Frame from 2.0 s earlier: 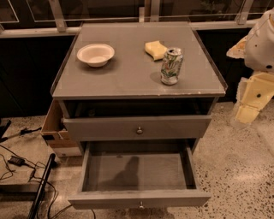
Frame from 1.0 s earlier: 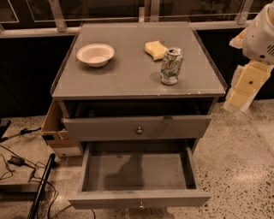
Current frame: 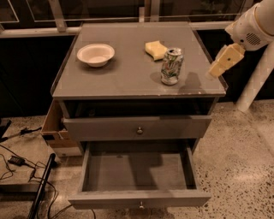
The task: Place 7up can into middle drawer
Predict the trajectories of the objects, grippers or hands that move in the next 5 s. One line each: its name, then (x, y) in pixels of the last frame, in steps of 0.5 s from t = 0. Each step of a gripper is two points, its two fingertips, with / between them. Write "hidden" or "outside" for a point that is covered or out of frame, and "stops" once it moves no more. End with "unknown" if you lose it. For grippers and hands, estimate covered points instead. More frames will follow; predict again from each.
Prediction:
robot gripper with yellow fingers: (209, 77)/(225, 30) (197, 74)/(215, 35) (194, 76)/(213, 38) (184, 79)/(201, 43) (172, 81)/(192, 44) (168, 82)/(187, 45) (164, 83)/(181, 46) (158, 81)/(173, 48) (156, 78)/(167, 52) (156, 75)/(163, 55) (156, 74)/(162, 57)

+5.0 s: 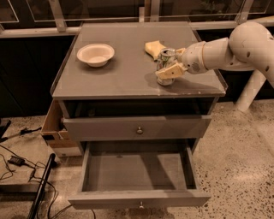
green and silver 7up can: (167, 67) (168, 67) (174, 66) (177, 74) (179, 82) (179, 99) (175, 133) (174, 135) (171, 140) (164, 147) (158, 156)
robot gripper with yellow fingers: (156, 74)/(162, 57) (158, 75)/(164, 56) (164, 75)/(172, 53) (166, 84)/(175, 60) (169, 93)/(177, 67) (169, 111)/(177, 83) (166, 147)/(173, 118) (165, 148)/(172, 120) (163, 155)/(168, 127) (157, 160)/(161, 135) (152, 170)/(156, 145)

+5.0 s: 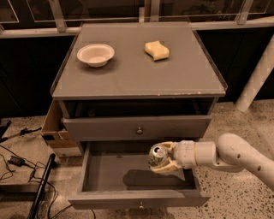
green and silver 7up can: (158, 156) (157, 159) (154, 163) (147, 164) (142, 165) (139, 167) (137, 169) stops
robot gripper with yellow fingers: (152, 170)/(156, 145) (151, 172)/(154, 148) (148, 175)/(150, 152) (141, 176)/(143, 155) (136, 176)/(138, 156) (134, 177)/(136, 157) (133, 179)/(135, 160) (133, 180)/(135, 160) (133, 179)/(135, 160) (133, 181)/(135, 157) (135, 188)/(137, 149)

